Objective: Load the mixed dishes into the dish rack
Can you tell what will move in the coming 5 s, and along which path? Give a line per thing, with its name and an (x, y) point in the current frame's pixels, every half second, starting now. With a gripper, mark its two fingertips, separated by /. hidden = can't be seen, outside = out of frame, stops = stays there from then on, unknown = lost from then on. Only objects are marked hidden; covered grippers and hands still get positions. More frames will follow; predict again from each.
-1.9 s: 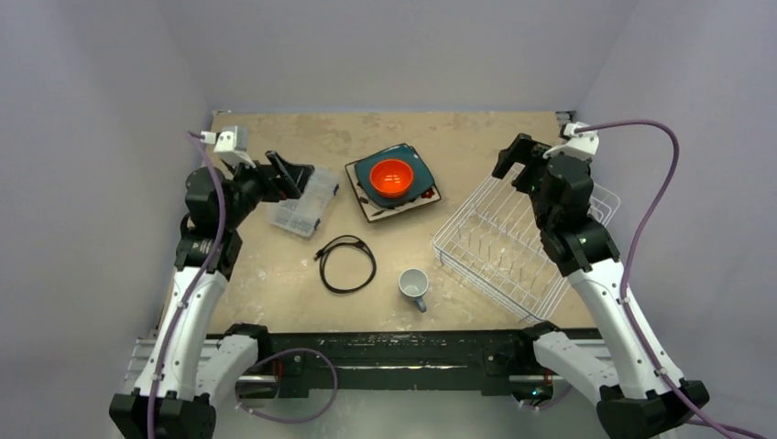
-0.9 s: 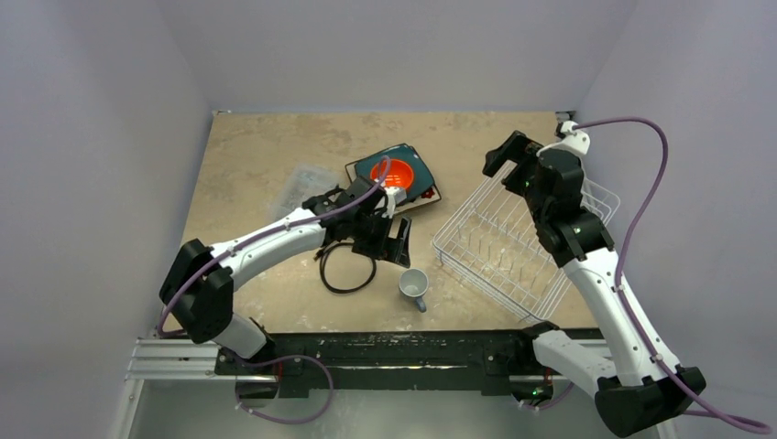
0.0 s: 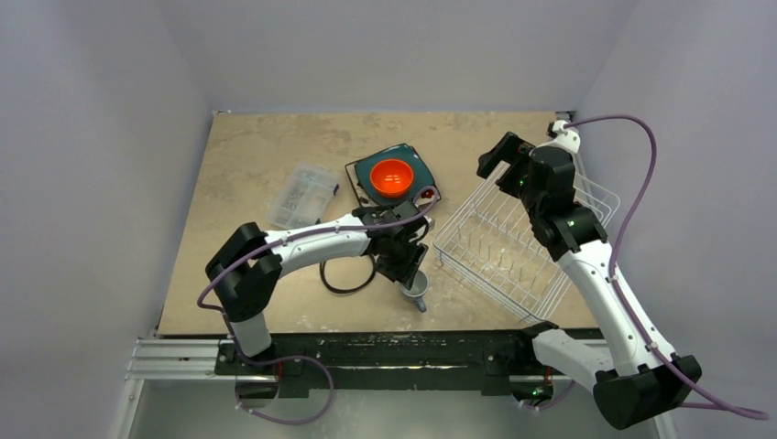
grey mug: (414, 286) (407, 285) (376, 204) (357, 186) (352, 182) (356, 181) (367, 183) (372, 181) (433, 167) hidden hidden
robot's left gripper: (398, 281)/(410, 288) (396, 280)/(397, 281) (361, 192)/(362, 192) (344, 183)/(345, 183) (336, 177)/(337, 177) (342, 175)/(343, 176) (354, 179)/(355, 180) (357, 176)/(358, 176) (335, 174)/(357, 178) stops
robot's right gripper: (483, 157)/(515, 173) (483, 159)/(515, 175) (477, 168)/(510, 181) (389, 215)/(406, 211) (363, 226)/(363, 220) (365, 208)/(362, 208) (364, 207)/(362, 210) (364, 207)/(363, 208) (420, 188)/(421, 189) (513, 195)/(514, 196) (533, 200)/(534, 201)

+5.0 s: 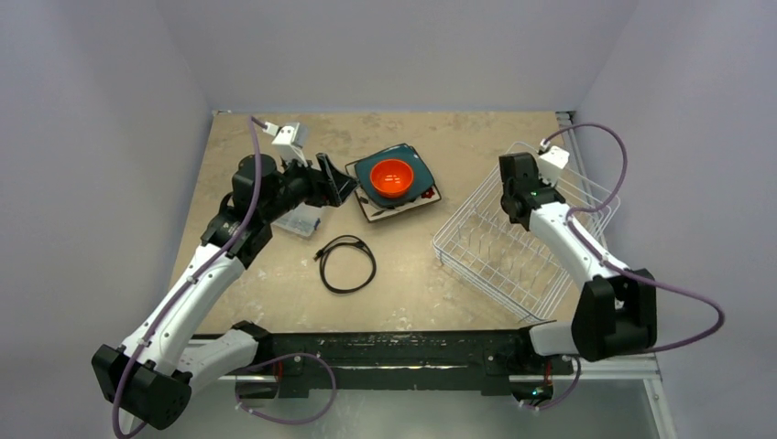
robot's left gripper: (336, 178)/(358, 181) (337, 177)/(359, 181) (337, 177)/(361, 179) (338, 178)/(361, 178) (338, 177)/(360, 177) (341, 177)/(363, 175) (354, 194)/(374, 187) (355, 196)/(375, 188) (352, 195)/(371, 187) stops
robot's right gripper: (531, 200)/(532, 201) (509, 197)/(511, 197) (509, 191)/(511, 192) (503, 188)/(516, 193) (497, 182)/(526, 193) (498, 176)/(530, 190) (480, 172)/(512, 184) (401, 180)/(429, 182) (397, 186)/(416, 187) (405, 183)/(406, 183) (401, 185)/(402, 185)

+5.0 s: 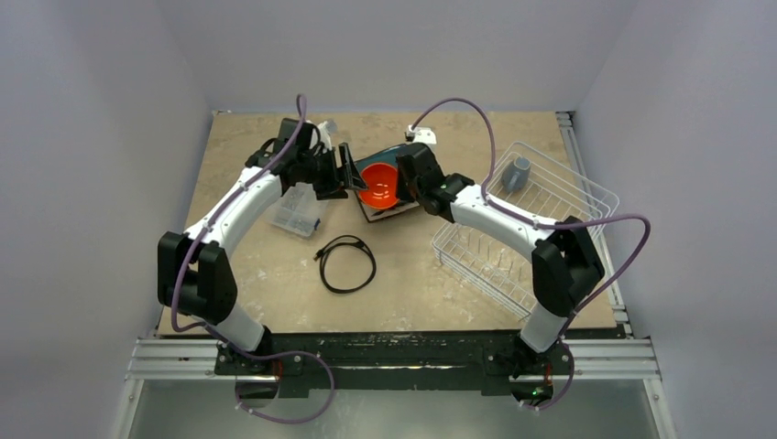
orange bowl: (379, 186) (369, 193) (370, 195) (383, 191) (391, 189) (392, 190) (392, 192) (412, 190) hidden (548, 193) (568, 200)
robot's left gripper: (350, 195)/(368, 189) (349, 196)/(361, 196) (355, 198)/(356, 198) (382, 196)/(382, 196) (389, 195)/(389, 195) (391, 197)/(391, 197) (389, 198)/(391, 198) (373, 200)/(387, 198) stops
robot's right gripper: (400, 185)/(400, 185) (390, 191)/(390, 191) (386, 189)/(396, 189) (386, 200)/(419, 195) (393, 198)/(418, 199) (392, 197)/(408, 199) (394, 198)/(408, 201) (422, 192)/(442, 197) (485, 185)/(511, 189) (531, 204)/(549, 205) (557, 207)/(575, 210)

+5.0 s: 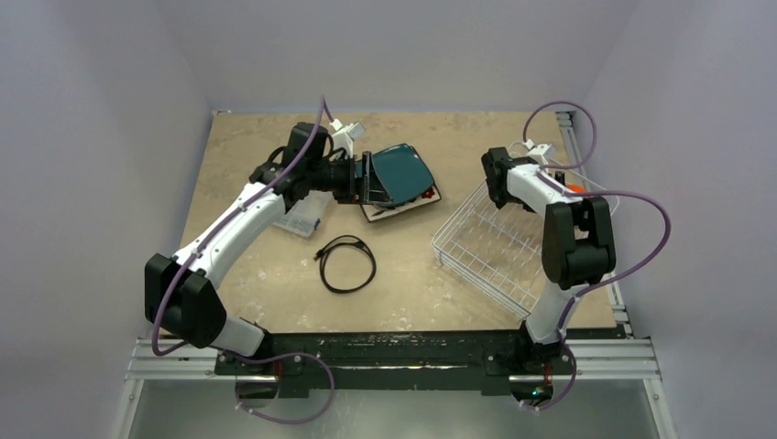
orange bowl: (568, 200) (574, 217) stops
robot's right gripper: (557, 207)/(575, 210) (561, 210)/(579, 214) (561, 215)/(579, 217) (553, 214)/(582, 217) (524, 194)/(556, 198) (466, 158)/(499, 167) (423, 171)/(445, 181) (417, 170)/(436, 184) (416, 177)/(431, 191) (415, 179)/(425, 190) (423, 186)/(423, 186)

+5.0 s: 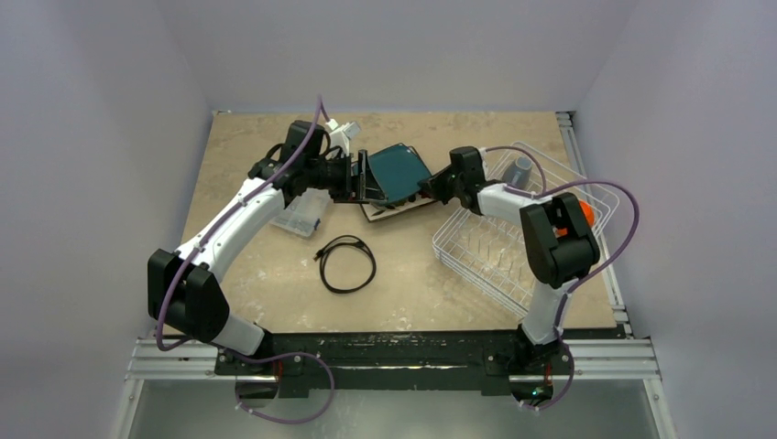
teal square plate: (393, 175) (395, 176) (396, 178) (389, 186) (384, 196) (386, 201) (386, 204) (380, 206) (373, 209) (407, 201) (455, 207)
robot's left gripper: (371, 200)/(387, 199) (366, 196)/(382, 194) (350, 186)/(366, 182) (334, 178)/(350, 172) (338, 185)/(354, 178) (364, 191)/(372, 186) (372, 187)/(372, 187) (357, 183)/(357, 183) (347, 200)/(347, 200) (398, 178)/(398, 178) (452, 188)/(452, 188)
robot's right gripper: (423, 185)/(423, 185) (424, 183)/(424, 183) (426, 181)/(426, 181) (422, 188)/(422, 188) (422, 196)/(422, 196) (424, 200)/(424, 200) (431, 203)/(431, 203) (443, 200)/(459, 206) (502, 203)/(525, 209) (514, 205)/(539, 213) (543, 208)/(568, 219)

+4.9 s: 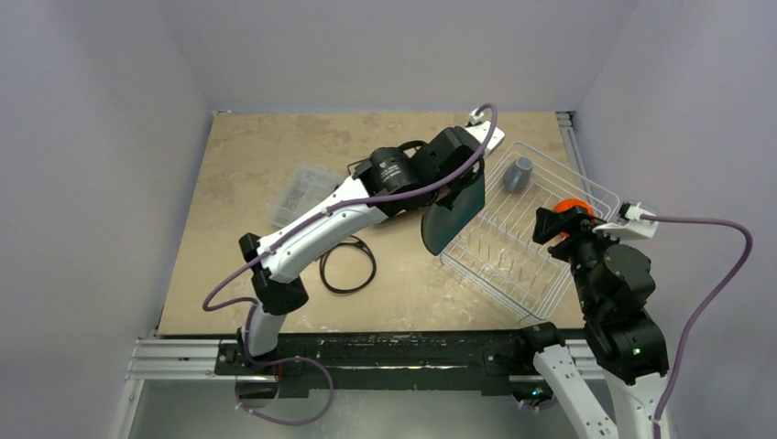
teal square plate: (453, 207) (461, 205) (470, 202) (471, 205) (472, 212) stops
robot's left gripper: (449, 185)/(449, 185) (464, 181)/(464, 182) (476, 180)/(476, 181) (477, 181)/(477, 182) (476, 194)/(477, 194) (470, 192)/(473, 194) (462, 186)/(480, 199) (400, 157)/(434, 175) (340, 216)/(366, 211) (357, 227)/(371, 208) (370, 218)/(379, 203)

